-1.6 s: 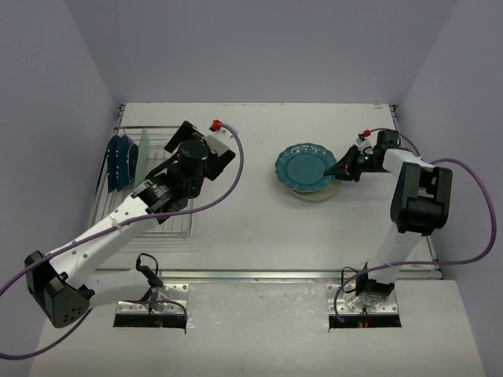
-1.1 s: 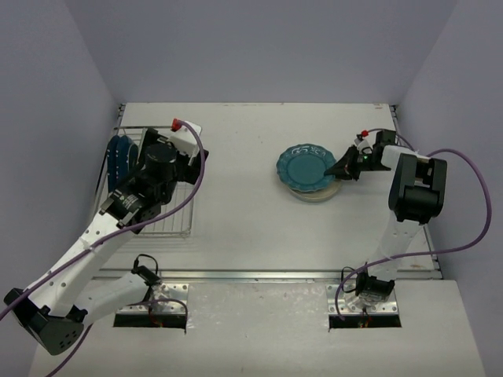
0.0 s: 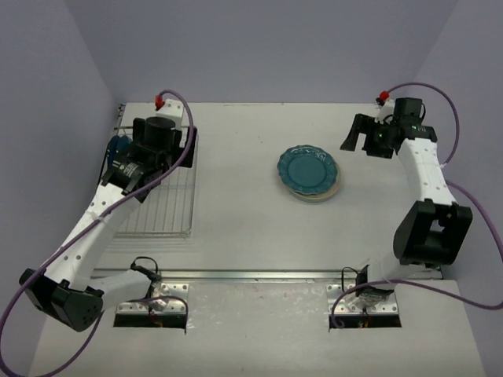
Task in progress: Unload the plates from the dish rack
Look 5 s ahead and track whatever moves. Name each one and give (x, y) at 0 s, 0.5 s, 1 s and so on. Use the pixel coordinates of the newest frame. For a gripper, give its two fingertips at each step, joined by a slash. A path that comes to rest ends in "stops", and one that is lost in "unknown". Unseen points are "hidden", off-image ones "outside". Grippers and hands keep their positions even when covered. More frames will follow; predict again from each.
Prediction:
light green flower plate: hidden hidden (142, 157) (142, 156) hidden (251, 190) (257, 181) (279, 172) (309, 170) stops
robot's left gripper: (148, 143)/(181, 150) (132, 145)/(152, 145) (145, 160)/(153, 160) (146, 148)/(148, 148) (180, 127)/(182, 129) (238, 197)/(237, 200) (250, 189)/(249, 190) (237, 166)/(238, 186) (187, 122)/(211, 144) (176, 135)/(200, 155) (164, 132)/(192, 149)
robot's right gripper: (342, 147)/(365, 152) (335, 159)/(361, 156) (330, 162)/(355, 159) (327, 164)/(351, 162) (321, 158)/(342, 159) (304, 156)/(318, 161) (278, 182)/(284, 182) (298, 174)/(298, 174) (325, 174)/(325, 174) (321, 166)/(332, 175) (332, 158)/(355, 163)

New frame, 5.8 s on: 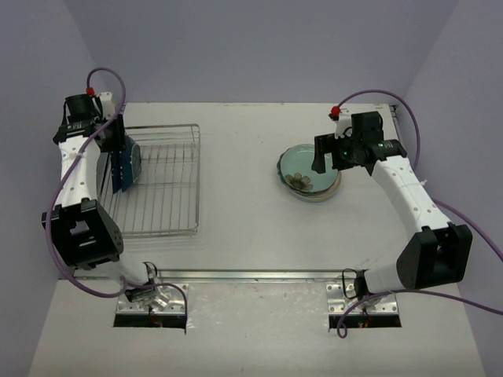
dark blue shell-shaped plate: (130, 162) (130, 162) (130, 162) (129, 162) (128, 160) (126, 155) (126, 152) (156, 147) (188, 142) (227, 150) (244, 181)
dark blue shell-shaped plate: (119, 163) (119, 163) (119, 163) (119, 163) (118, 163) (115, 162) (115, 159) hidden hidden (130, 159) (130, 159)
robot's left gripper: (115, 147)/(126, 147) (119, 146)/(126, 145) (122, 148)/(127, 148) (126, 149)/(127, 149) (125, 148)/(126, 148) (125, 140)/(125, 140) (126, 137)/(126, 137) (135, 132)/(135, 131) (128, 106)/(128, 106) (241, 164)/(241, 164) (227, 207)/(227, 207)
robot's right gripper: (313, 167)/(337, 162) (309, 174)/(333, 169) (308, 174)/(331, 169) (307, 174)/(330, 169) (307, 174)/(330, 170) (307, 172)/(330, 168) (306, 169)/(329, 165) (306, 169)/(329, 165) (305, 170)/(328, 166) (302, 168)/(323, 166) (293, 174)/(311, 172)

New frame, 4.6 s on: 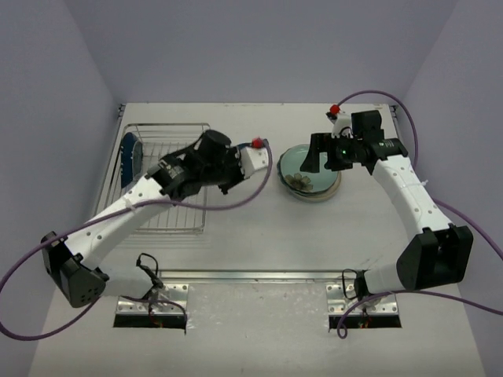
dark blue shell-shaped plate: (236, 159) (245, 185) (253, 208) (257, 212) (268, 201) (287, 179) (304, 162) (308, 164) stops
robot's left gripper: (241, 172)/(241, 173) (228, 207)/(228, 208) (241, 225)/(241, 226) (244, 228)/(243, 228) (252, 217)/(240, 224) (227, 153)/(235, 182) (189, 147)/(212, 173) (168, 151)/(196, 169) (125, 133)/(146, 136) (114, 145)/(122, 144) (125, 149)/(129, 148)
robot's right gripper: (301, 168)/(323, 166) (293, 174)/(310, 172) (268, 198)/(282, 182) (271, 199)/(278, 190) (274, 197)/(274, 197) (314, 174)/(314, 174) (324, 163)/(324, 163) (320, 163)/(329, 168) (321, 136)/(340, 143) (307, 138)/(327, 142) (304, 144)/(324, 147)

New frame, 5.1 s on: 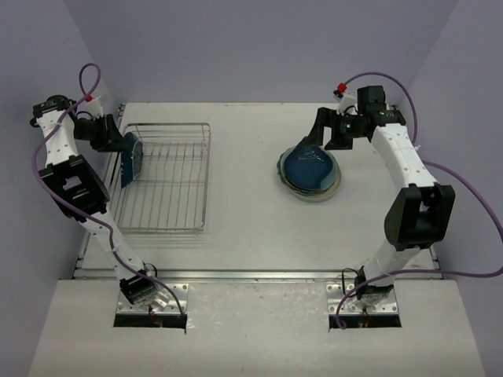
dark blue shell-shaped plate: (130, 159) (131, 157) (132, 156) (125, 144) (155, 145) (210, 187) (242, 210) (251, 223) stops
robot's left gripper: (126, 149)/(130, 148) (134, 152)/(134, 152) (130, 150)/(130, 150) (126, 141)/(126, 141) (129, 128)/(129, 128) (211, 203)/(211, 204) (228, 219)/(227, 220) (236, 230)/(235, 231) stops
robot's right gripper: (304, 144)/(324, 148) (304, 145)/(323, 149) (302, 147)/(321, 151) (300, 148)/(319, 151) (298, 148)/(317, 151) (301, 145)/(321, 145) (281, 163)/(298, 156) (267, 185)/(281, 177) (269, 199)/(278, 193) (269, 216)/(274, 211) (270, 213)/(273, 209)

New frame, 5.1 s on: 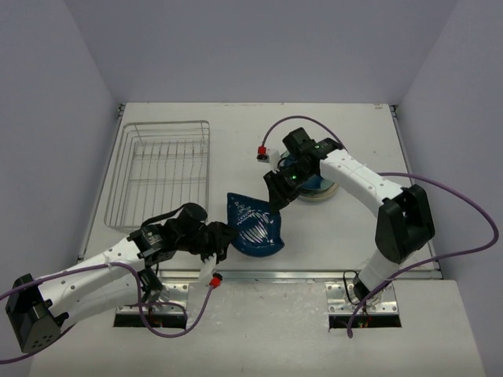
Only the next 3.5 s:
dark blue shell-shaped plate: (255, 225) (256, 225) (301, 155) (307, 156) (308, 159) (308, 161) stops
robot's left gripper: (239, 233)/(238, 233) (248, 224)/(235, 231) (239, 197)/(227, 208) (224, 137)/(236, 171) (210, 149)/(230, 178) (210, 150)/(230, 178) (194, 134)/(219, 154) (165, 159)/(191, 163)
robot's right gripper: (270, 213)/(273, 210) (272, 212)/(272, 212) (321, 153)/(321, 153) (329, 153)/(329, 153) (328, 157)/(328, 157) (327, 158)/(330, 159) (326, 141)/(344, 146) (341, 176)/(367, 173)

